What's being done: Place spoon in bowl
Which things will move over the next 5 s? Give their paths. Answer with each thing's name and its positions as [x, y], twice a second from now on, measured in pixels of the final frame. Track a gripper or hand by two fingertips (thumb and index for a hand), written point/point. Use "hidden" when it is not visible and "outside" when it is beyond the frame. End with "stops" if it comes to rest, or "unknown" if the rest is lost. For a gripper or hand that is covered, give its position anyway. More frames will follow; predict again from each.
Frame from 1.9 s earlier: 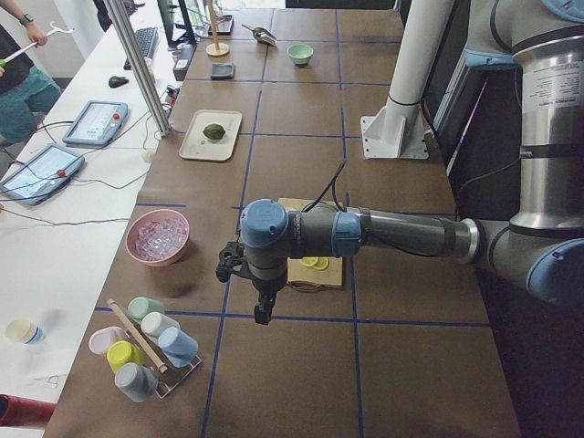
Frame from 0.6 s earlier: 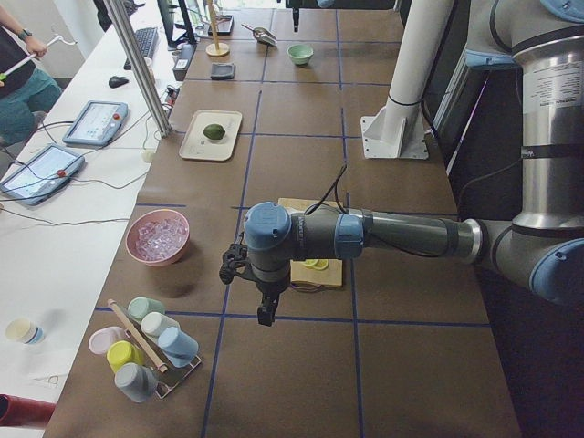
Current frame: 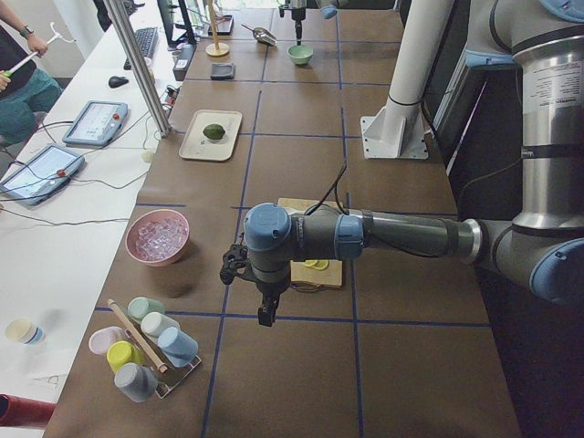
green bowl: [300, 54] [300, 54] [297, 59] [292, 67] [288, 79] [290, 97] [292, 116] [293, 128] stops
hand on the left: [8, 77]/[9, 82] outside outside outside [23, 14]/[25, 18] outside outside outside outside outside outside
hand on the right: [40, 54]/[47, 50] [45, 56]/[52, 55] [44, 52]/[49, 53] [37, 44]/[41, 47] [34, 42]/[37, 46] [43, 56]/[46, 60] [51, 70]/[55, 75] [51, 77]/[56, 82] [37, 70]/[40, 76] [22, 64]/[25, 70] [38, 31]/[44, 35]
robot's left gripper: [271, 320]/[281, 287] [272, 321]/[281, 288] [272, 322]/[282, 288] [272, 321]/[282, 288] [272, 321]/[282, 288] [271, 320]/[281, 286] [270, 318]/[280, 285] [270, 316]/[281, 283] [268, 307]/[278, 276] [246, 290]/[257, 260] [239, 282]/[252, 253]
robot's right gripper: [302, 48]/[301, 42] [304, 50]/[303, 45] [304, 48]/[303, 47] [297, 52]/[297, 51] [292, 76]/[293, 75] [300, 103]/[300, 103] [300, 118]/[301, 118] [298, 120]/[302, 115] [288, 95]/[293, 86] [284, 56]/[284, 46] [299, 11]/[295, 3]

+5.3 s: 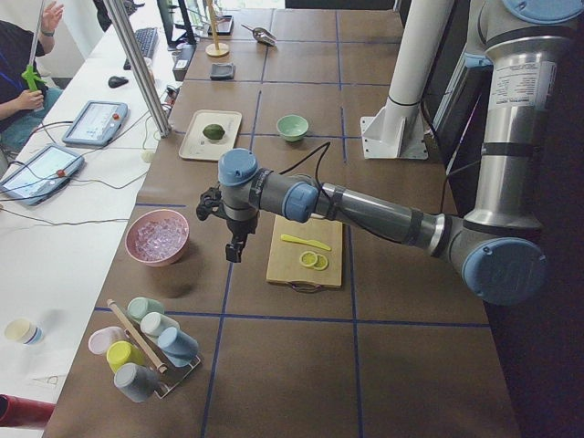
white spoon: [303, 213] [303, 213] [303, 213] [303, 213] [303, 213] [303, 213] [303, 212] [301, 208] [300, 196] [300, 158] [300, 137]
hand on the left: [39, 92]/[43, 98] [68, 78]/[72, 84] [89, 69]/[94, 76] [89, 72]/[96, 80] [89, 76]/[96, 82] stops
hand on the right: [54, 4]/[63, 6] [47, 21]/[47, 27] [45, 36]/[38, 44] [55, 45]/[49, 51] [57, 52]/[51, 57] [59, 55]/[52, 59] stops
robot's left gripper: [239, 261]/[252, 235] [248, 234]/[257, 211] [276, 219]/[280, 198] [297, 220]/[300, 201] [301, 221]/[304, 205] [301, 220]/[303, 208] [301, 220]/[303, 211] [302, 217]/[302, 214] [298, 199]/[299, 196] [294, 159]/[295, 156] [301, 129]/[302, 126]

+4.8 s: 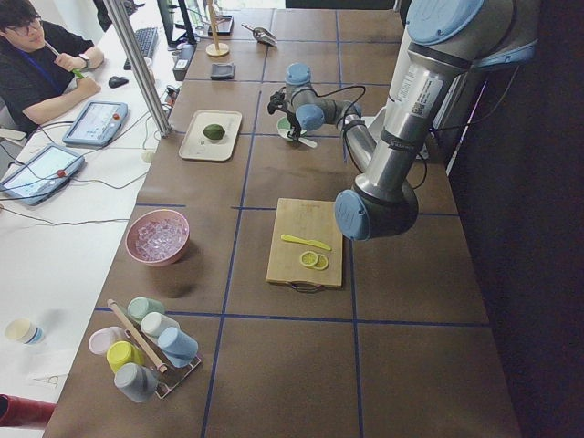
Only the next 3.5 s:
hand on the left: [90, 78]/[99, 85] [90, 78]/[99, 85] [90, 78]/[98, 84] [90, 77]/[98, 84] [90, 76]/[97, 83] [90, 75]/[97, 82] [89, 73]/[95, 80] [86, 69]/[91, 77]
hand on the right: [61, 56]/[55, 61] [61, 55]/[55, 61] [62, 55]/[55, 60] [64, 50]/[57, 55] [67, 37]/[60, 42] [71, 24]/[63, 28] [73, 17]/[69, 16] [73, 15]/[76, 5]
robot's left gripper: [297, 141]/[298, 138] [299, 123]/[301, 120] [298, 124]/[300, 122] [297, 130]/[301, 122] [292, 130]/[300, 115] [274, 147]/[285, 132] [245, 180]/[256, 163] [244, 256]/[255, 230]

